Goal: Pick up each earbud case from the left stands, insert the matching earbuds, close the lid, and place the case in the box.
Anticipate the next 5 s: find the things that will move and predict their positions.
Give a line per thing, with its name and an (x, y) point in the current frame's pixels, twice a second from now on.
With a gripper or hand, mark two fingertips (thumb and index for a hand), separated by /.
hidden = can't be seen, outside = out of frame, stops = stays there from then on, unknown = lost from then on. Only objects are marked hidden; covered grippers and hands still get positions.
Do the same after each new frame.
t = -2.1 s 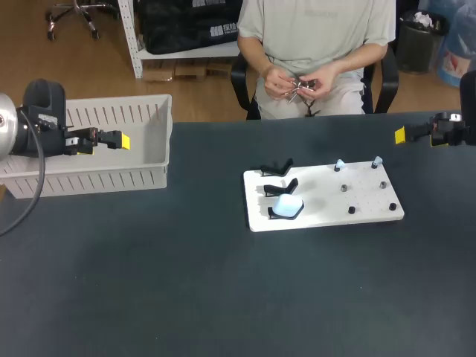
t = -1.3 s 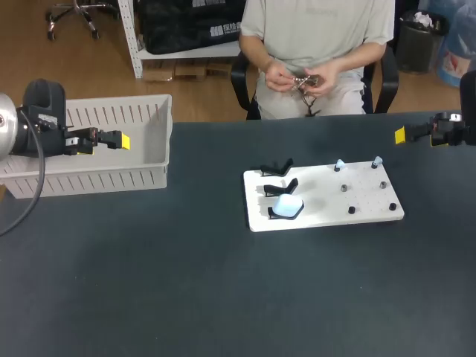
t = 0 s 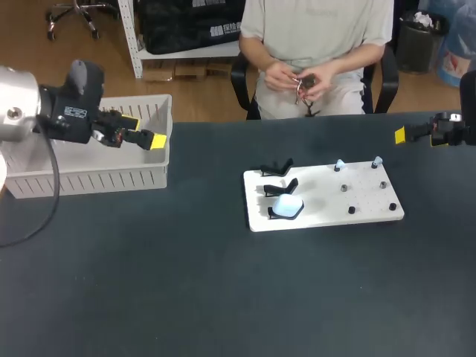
metal wire puzzle: (303, 85) (296, 76) (292, 79) (292, 80) (292, 77) (294, 79) (297, 81) (299, 79) (298, 76) (296, 75) (294, 75)
hand on the left: (295, 75)/(297, 83) (285, 67)/(283, 74) (284, 73)/(284, 80) (286, 76)/(287, 84) (279, 70)/(282, 77) (283, 75)/(281, 83) (287, 78)/(285, 87) (288, 75)/(287, 82) (288, 73)/(286, 80) (286, 74)/(283, 80) (282, 74)/(278, 80)
hand on the right: (299, 77)/(306, 91) (305, 71)/(300, 80) (309, 73)/(302, 81) (304, 77)/(297, 87) (302, 80)/(299, 86) (302, 78)/(299, 85) (301, 78)/(299, 86) (301, 75)/(298, 86) (301, 72)/(297, 82) stops
robot's left gripper: (139, 124)/(163, 141) (192, 140)/(196, 174) (231, 169)/(229, 205) (259, 183)/(259, 211) (267, 190)/(267, 218) (274, 192)/(275, 218) (280, 196)/(281, 215) (282, 198)/(283, 214) (284, 199)/(285, 213) stops

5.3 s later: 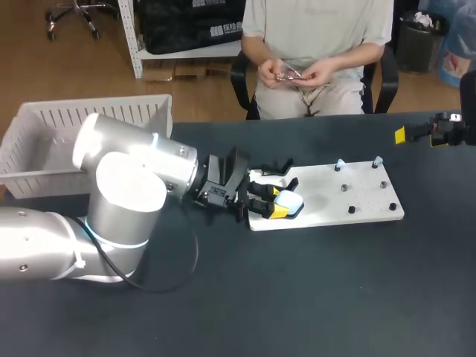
light blue earbud case: (288, 203) (286, 186) (281, 178) (280, 177) (280, 178) (283, 178) (288, 177) (292, 178) stops
metal wire puzzle: (292, 74) (291, 76) (293, 77) (292, 77) (291, 77) (289, 79) (298, 78) (295, 81) (294, 79) (293, 80) (292, 91)
hand on the left: (280, 74)/(274, 80) (281, 74)/(279, 81) (283, 76)/(283, 83) (282, 77)/(282, 85) (280, 78)/(280, 86) (280, 78)/(278, 86) (291, 81)/(287, 88) (290, 82)/(295, 89) (288, 78)/(293, 87) (280, 80)/(286, 87) (272, 86)/(271, 94)
hand on the right: (302, 75)/(292, 82) (299, 74)/(294, 84) (300, 74)/(295, 84) (300, 75)/(294, 84) (300, 75)/(294, 83) (293, 71)/(293, 84) (299, 72)/(297, 87) (298, 82)/(299, 92) (300, 79)/(299, 88) (304, 77)/(300, 85) (311, 91)/(307, 98)
robot's left gripper: (286, 202)/(287, 210) (286, 185)/(286, 194) (283, 175)/(284, 184) (280, 177)/(281, 186) (280, 177)/(282, 186) (283, 175)/(285, 185) (289, 174)/(291, 185) (294, 176)/(295, 186) stops
robot's right gripper: (399, 139)/(432, 142) (399, 139)/(432, 142) (399, 139)/(432, 142) (399, 139)/(432, 142) (399, 139)/(432, 142) (399, 141)/(432, 143) (378, 166)/(408, 161) (345, 181)/(375, 172) (317, 192)/(347, 182) (302, 191)/(332, 181) (297, 188)/(328, 179)

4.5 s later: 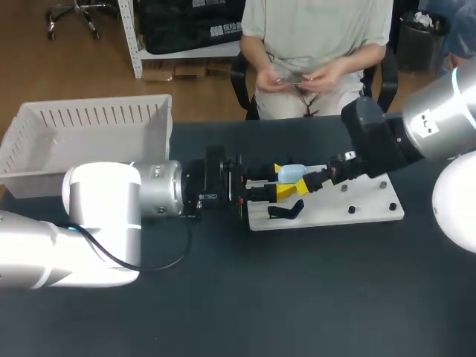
metal wire puzzle: (293, 80) (292, 91) (292, 89) (293, 87) (293, 85) (293, 85) (294, 84) (294, 83) (300, 81) (304, 83) (305, 87)
hand on the left: (280, 80)/(286, 87) (272, 86)/(271, 94) (279, 87)/(281, 96) (280, 86)/(279, 94) (283, 84)/(279, 93) (286, 82)/(283, 92) (289, 80)/(286, 90) (291, 77)/(289, 88) (296, 76)/(297, 86) (299, 77)/(300, 86) (298, 80)/(297, 88)
hand on the right: (304, 77)/(300, 85) (311, 91)/(307, 98) (301, 85)/(298, 91) (303, 85)/(299, 91) (303, 85)/(299, 92) (302, 84)/(299, 92) (301, 83)/(299, 93) (301, 81)/(298, 92) (306, 80)/(303, 90) (310, 80)/(308, 90) (315, 81)/(308, 93)
robot's right gripper: (302, 191)/(332, 181) (297, 188)/(328, 179) (299, 184)/(330, 176) (299, 176)/(330, 168) (325, 152)/(357, 143) (361, 149)/(398, 134) (361, 158)/(396, 142) (365, 163)/(394, 150) (375, 165)/(390, 158) (376, 167)/(389, 161) (377, 167)/(387, 162)

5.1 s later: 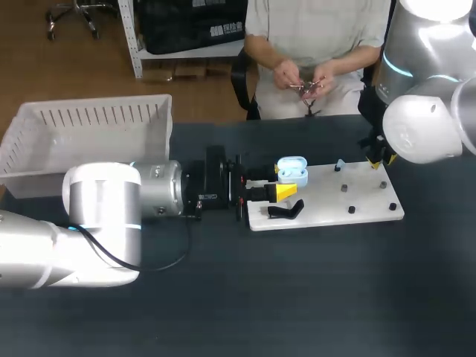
light blue earbud: (378, 161) hidden hidden (367, 149) (341, 152) (333, 158) (327, 160) (322, 160) (317, 161) (305, 161) (294, 163)
hand on the left: (298, 81)/(297, 89) (292, 82)/(290, 89) (294, 80)/(293, 86) (296, 78)/(297, 83) (298, 73)/(299, 79) (300, 71)/(297, 78) (298, 71)/(295, 78) (295, 72)/(294, 79) (293, 73)/(292, 80) (286, 74)/(285, 81) outside
robot's right gripper: (377, 166)/(387, 162) (378, 166)/(384, 164) (377, 160)/(383, 157) (368, 153)/(376, 151) (333, 158)/(342, 156) (329, 165)/(338, 164) (322, 165)/(332, 166) (316, 167)/(325, 169) (314, 165)/(323, 167) (302, 159)/(311, 163) (295, 166)/(303, 170)

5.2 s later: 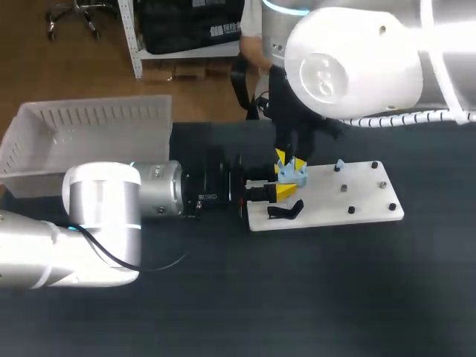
light blue earbud: (291, 164) (291, 165) (292, 165) (294, 166) (296, 167) (297, 169) stops
metal wire puzzle: hidden hidden hidden hidden hidden hidden hidden (297, 85) (306, 79) (314, 80) (311, 99)
hand on the left: outside outside outside outside outside outside (285, 71)/(282, 89) (299, 70)/(288, 91) (306, 74)/(298, 89) (307, 90)/(302, 96) (304, 111)/(296, 115)
hand on the right: outside outside outside outside outside outside outside (323, 74)/(316, 83) (321, 63)/(317, 72) (326, 65)/(323, 75) (325, 83)/(323, 93)
robot's right gripper: (291, 165)/(299, 169) (291, 165)/(299, 169) (292, 167)/(300, 170) (295, 166)/(302, 170) (296, 169)/(304, 172) (297, 172)/(305, 176) (292, 165)/(311, 174) (329, 126)/(348, 135) (356, 133)/(379, 139) (344, 150)/(364, 154) (340, 159)/(357, 164)

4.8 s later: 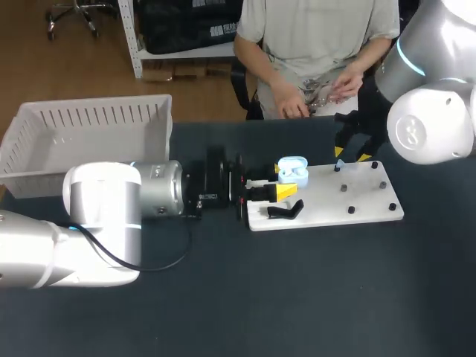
light blue earbud: (340, 164) (340, 164) (340, 164) (340, 164) (340, 164) (340, 159) (347, 134) (336, 133) (319, 144) (315, 147) (303, 152)
metal wire puzzle: (318, 95) (299, 105) (303, 99) (308, 92) (312, 86) (315, 78) (308, 91) (304, 105) (271, 105) (219, 93) (206, 87)
hand on the left: (307, 111)/(300, 116) (299, 110)/(291, 115) (305, 101)/(298, 106) (311, 92)/(305, 98) (317, 83)/(312, 90) (316, 75)/(316, 84) (309, 94)/(311, 105) (305, 104)/(304, 115) (272, 102)/(271, 113) (220, 91)/(222, 103) (207, 85)/(210, 96)
hand on the right: (335, 85)/(330, 97) (310, 80)/(312, 89) (329, 78)/(329, 86) (347, 76)/(347, 84) (366, 74)/(364, 82) outside outside outside outside (250, 57)/(257, 64) (253, 51)/(260, 59)
robot's right gripper: (340, 155)/(358, 159) (340, 162)/(355, 166) (338, 164)/(351, 167) (337, 165)/(348, 168) (338, 166)/(345, 167) (338, 160)/(345, 162) (346, 134)/(353, 136) (333, 135)/(341, 136) (316, 143)/(324, 143) (315, 145)/(323, 145) (293, 155)/(301, 153)

